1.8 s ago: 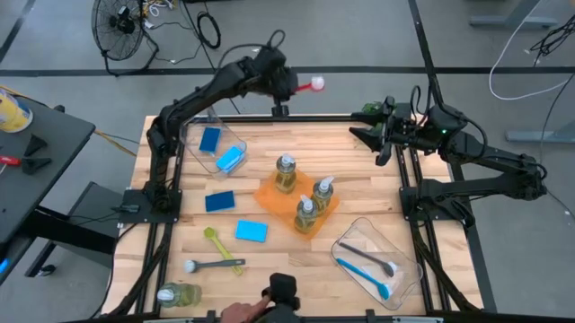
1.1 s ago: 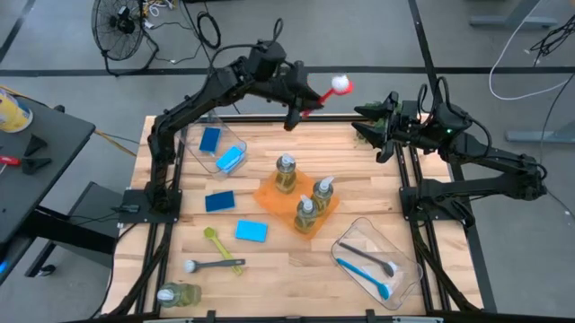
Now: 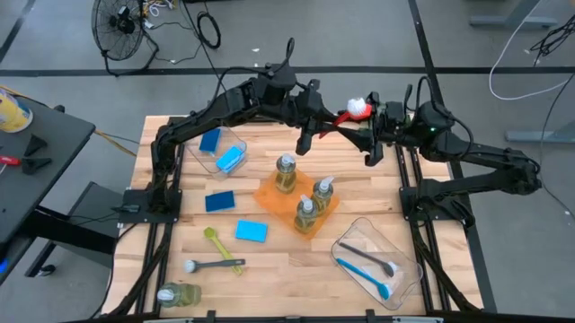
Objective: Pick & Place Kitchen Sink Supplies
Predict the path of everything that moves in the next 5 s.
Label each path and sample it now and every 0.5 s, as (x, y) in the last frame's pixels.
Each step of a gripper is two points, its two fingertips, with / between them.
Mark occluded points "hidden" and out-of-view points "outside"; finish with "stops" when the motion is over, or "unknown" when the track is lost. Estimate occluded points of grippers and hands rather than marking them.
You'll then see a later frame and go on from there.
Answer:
red dish brush: (349, 118) (349, 118) (349, 119) (349, 120) (349, 122) (350, 137) (348, 152) (351, 156) (357, 168) (366, 189) (376, 216)
robot's left gripper: (340, 123)/(340, 128) (340, 123)/(340, 128) (340, 124)/(339, 129) (340, 122)/(339, 132) (336, 113)/(335, 131) (294, 102)/(295, 119) (261, 77)/(265, 95) (247, 67)/(253, 84) stops
robot's right gripper: (339, 128)/(338, 113) (331, 131)/(331, 115) (332, 125)/(332, 117) (332, 123)/(332, 119) (333, 124)/(333, 120) (336, 138)/(336, 134) (339, 160)/(338, 157) (341, 160)/(341, 157) (347, 170)/(347, 168) (360, 193)/(359, 191) (371, 223)/(371, 221)

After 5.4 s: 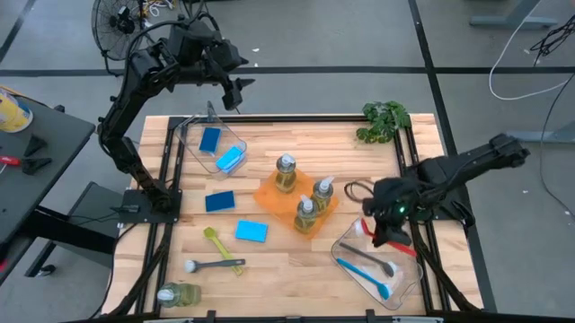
red dish brush: (384, 237) (378, 263) (377, 267) (357, 275) (363, 268) stops
robot's left gripper: (248, 63)/(254, 81) (250, 66)/(255, 84) (250, 66)/(255, 84) (250, 66)/(255, 84) (250, 66)/(255, 84) (251, 64)/(256, 83) (245, 69)/(250, 86) (232, 88)/(236, 103) (240, 112)/(243, 126) (250, 142)/(249, 158) (246, 148)/(243, 165)
robot's right gripper: (377, 246)/(376, 244) (371, 274)/(370, 271) (369, 275)/(369, 271) (370, 277)/(370, 268) (378, 281)/(377, 269) (378, 268)/(377, 259) (360, 214)/(360, 208) (356, 168)/(359, 160) (353, 153)/(360, 140) stops

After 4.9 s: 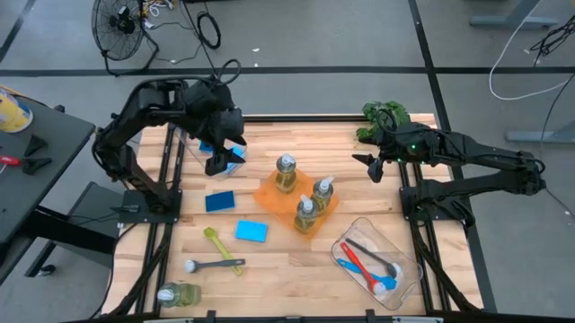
robot's left gripper: (246, 146)/(244, 162) (242, 171)/(237, 188) (242, 193)/(238, 208) (245, 207)/(241, 221) (246, 210)/(242, 223) (247, 207)/(243, 220) (247, 205)/(244, 219) (247, 205)/(244, 218) (251, 205)/(248, 219) (246, 216)/(242, 229) (243, 220)/(239, 233)
robot's right gripper: (353, 156)/(359, 141) (352, 155)/(359, 142) (352, 155)/(359, 142) (353, 155)/(359, 142) (360, 162)/(363, 152) (386, 163)/(386, 160) (413, 169)/(413, 169) (429, 172)/(429, 172) stops

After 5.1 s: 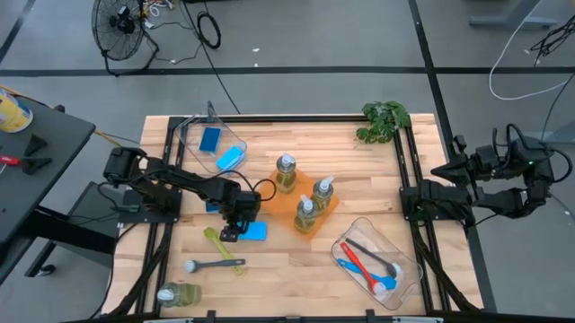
blue sponge: (252, 231) (250, 231) (249, 231) (249, 214) (241, 159) (217, 140) (219, 147) (222, 154) stops
robot's left gripper: (243, 220)/(240, 233) (242, 224)/(241, 230) (237, 231)/(237, 231) (241, 207)/(241, 207) (228, 154)/(228, 154) (201, 142)/(201, 142) (195, 140)/(195, 141) (194, 138)/(201, 148) (215, 142)/(221, 153) (233, 153)/(237, 165) (218, 181)/(221, 193)

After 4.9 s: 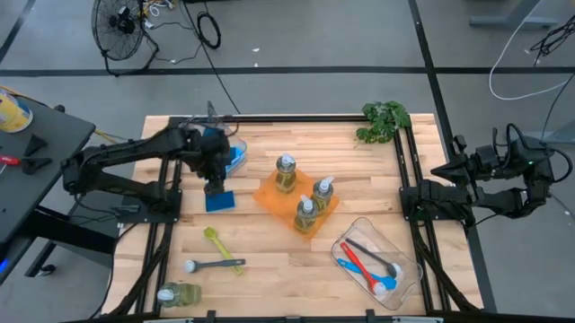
blue sponge: (220, 201) (220, 201) (220, 201) hidden hidden hidden hidden hidden hidden (209, 137) (212, 143)
robot's left gripper: (220, 174)/(224, 187) (223, 191)/(225, 204) (220, 195)/(224, 208) (219, 196)/(223, 209) (223, 199)/(226, 212) (227, 205)/(228, 209) (239, 202)/(239, 203) (228, 161)/(228, 161) (207, 139)/(207, 139) (209, 126)/(209, 127) (211, 137)/(211, 138)

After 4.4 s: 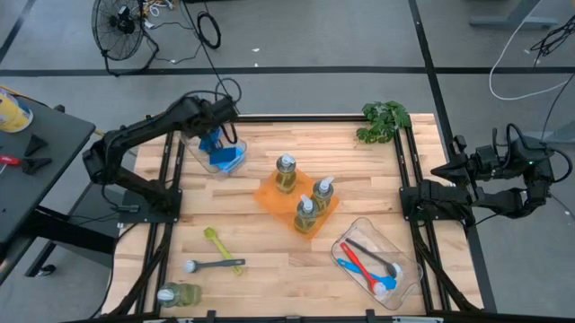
blue sponge: (208, 135) (211, 142) (214, 148) stops
robot's left gripper: (205, 125)/(205, 126) (211, 136)/(211, 136) (212, 141)/(212, 142) (212, 139)/(212, 140) (215, 140)/(217, 145) (214, 127)/(221, 138) (226, 127)/(233, 139) (240, 162)/(243, 174) (243, 193)/(242, 207) (229, 233)/(225, 248) (220, 251)/(217, 265)

